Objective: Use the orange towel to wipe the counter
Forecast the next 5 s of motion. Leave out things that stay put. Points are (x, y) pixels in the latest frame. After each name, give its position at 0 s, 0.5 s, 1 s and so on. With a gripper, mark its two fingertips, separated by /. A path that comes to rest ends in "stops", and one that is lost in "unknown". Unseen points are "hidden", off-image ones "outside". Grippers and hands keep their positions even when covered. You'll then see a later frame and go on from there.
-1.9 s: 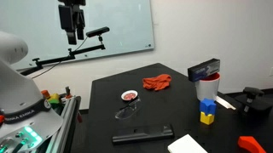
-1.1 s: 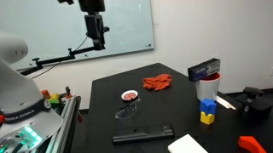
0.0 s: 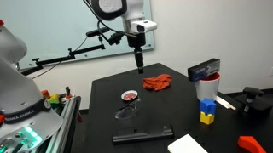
orange towel: (157, 82) (157, 82) (157, 82) (157, 82) (158, 82) (161, 83) (163, 89) (166, 97) (165, 103) (161, 101) (154, 86)
gripper: (141, 73)/(140, 66) (152, 76)/(148, 69) (158, 81)/(153, 74) (156, 81)/(151, 74) (156, 84)/(153, 80) (157, 80)/(157, 80) (159, 86)/(159, 85) (162, 94)/(161, 93) (160, 97)/(160, 96) (157, 97)/(157, 96) (150, 82)/(150, 82)

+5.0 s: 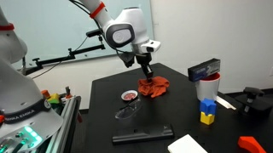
orange towel: (154, 86) (152, 82) (159, 91) (167, 99) (168, 100) (161, 93) (154, 85) (155, 84) (161, 91) (165, 95) (165, 96)
gripper: (150, 82)/(150, 82) (149, 77)/(148, 77) (154, 85)/(154, 84) (162, 96)/(162, 95) (165, 99)/(164, 98) (157, 90)/(156, 89) (150, 81)/(149, 80) (150, 80)/(150, 80) (158, 87)/(158, 86) (161, 90)/(160, 89) (161, 93)/(158, 89)

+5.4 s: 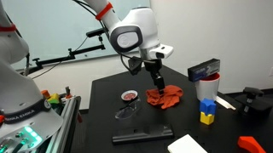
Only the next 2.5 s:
gripper: (162, 94)/(157, 86) (161, 94)/(155, 85) (153, 77)/(148, 69) (145, 68)/(140, 62) stops

